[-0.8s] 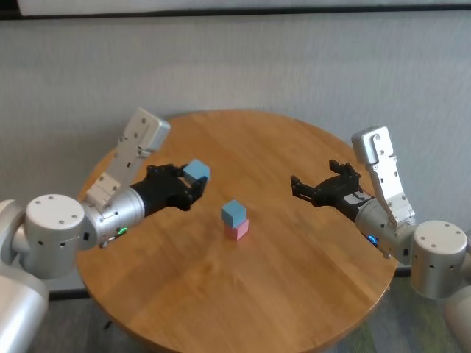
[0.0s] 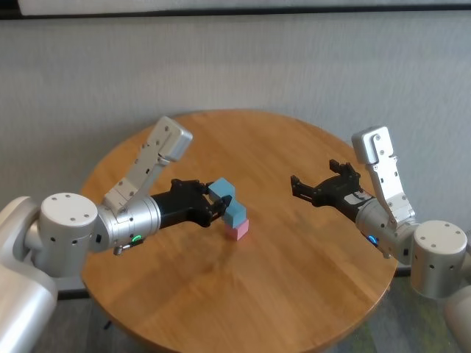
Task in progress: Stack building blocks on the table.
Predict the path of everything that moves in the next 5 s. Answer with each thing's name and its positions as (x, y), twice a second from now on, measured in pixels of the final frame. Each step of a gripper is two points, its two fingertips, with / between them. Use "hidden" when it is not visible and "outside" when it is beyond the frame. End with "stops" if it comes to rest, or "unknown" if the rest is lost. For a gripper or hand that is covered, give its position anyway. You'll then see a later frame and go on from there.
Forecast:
light blue cube: (222, 192) (233, 194) (235, 197) (238, 200) (238, 201) stops
robot's left gripper: (214, 186)/(226, 196) (223, 189)/(235, 199) (228, 192)/(240, 203) (230, 195)/(242, 205) (230, 196)/(242, 206) (229, 196)/(241, 206) (229, 196)/(241, 206) (227, 196)/(241, 207) (223, 186)/(245, 204) (201, 153)/(232, 177) (160, 125)/(194, 149)

